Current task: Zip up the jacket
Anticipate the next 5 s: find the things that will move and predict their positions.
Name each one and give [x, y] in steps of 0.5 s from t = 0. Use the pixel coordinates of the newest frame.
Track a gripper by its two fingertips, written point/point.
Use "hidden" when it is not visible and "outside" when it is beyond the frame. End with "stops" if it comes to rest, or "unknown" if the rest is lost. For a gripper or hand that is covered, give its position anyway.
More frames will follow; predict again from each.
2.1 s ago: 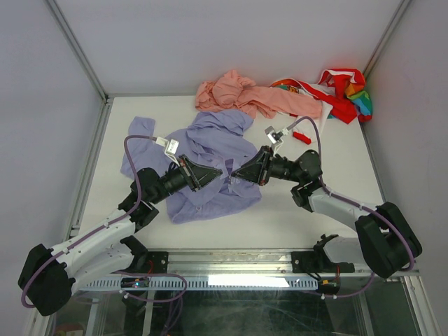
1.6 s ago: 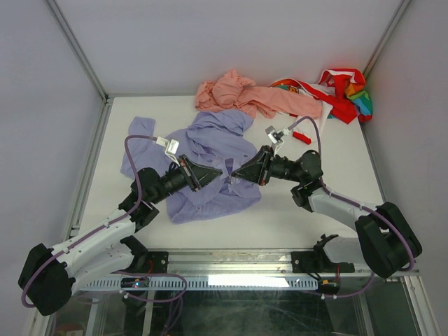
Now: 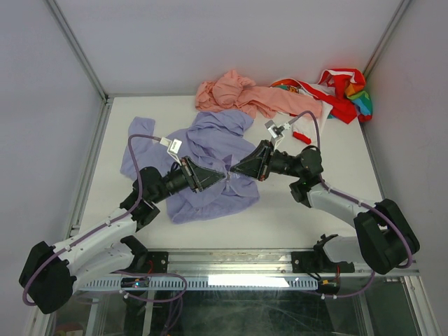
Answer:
robot's left gripper: [223, 173]/[224, 173] [226, 173]/[226, 173] [227, 173]/[227, 173] [221, 170]/[223, 170] [222, 168]/[222, 168] [222, 169]/[223, 169] [224, 172]/[224, 172] [225, 173]/[225, 173] [225, 174]/[225, 174] [223, 178]/[223, 178] [230, 193]/[230, 194]
robot's right gripper: [230, 166]/[230, 166] [230, 166]/[230, 166] [225, 157]/[225, 157] [226, 159]/[226, 159] [225, 161]/[225, 161] [222, 155]/[222, 155] [235, 161]/[240, 155] [229, 185]/[234, 178] [230, 182]/[230, 182] [224, 169]/[224, 169] [211, 160]/[211, 160]

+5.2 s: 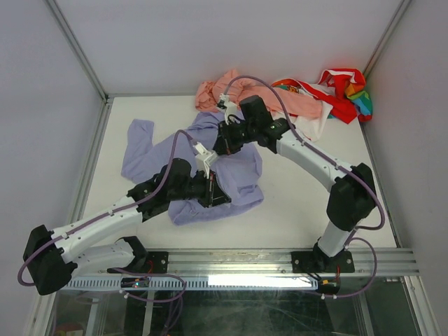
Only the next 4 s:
lavender jacket: [198, 168] [204, 169] [205, 173] [209, 175] [213, 177] [227, 168] [247, 159] [250, 162] [250, 162]
robot's left gripper: [231, 199]/[231, 200] [219, 218]/[220, 219] [211, 174]/[220, 174] [227, 161]/[228, 160] [226, 176]/[227, 176] [210, 173]/[210, 173] [196, 165]/[204, 167] [160, 158]/[184, 159] [119, 159]/[143, 156]
robot's right gripper: [212, 154]/[212, 154] [228, 126]/[228, 126] [222, 148]/[222, 148] [217, 149]/[217, 149] [241, 120]/[241, 120] [287, 95]/[287, 95] [286, 110]/[294, 110] [308, 140]/[334, 139] [324, 154]/[352, 156]

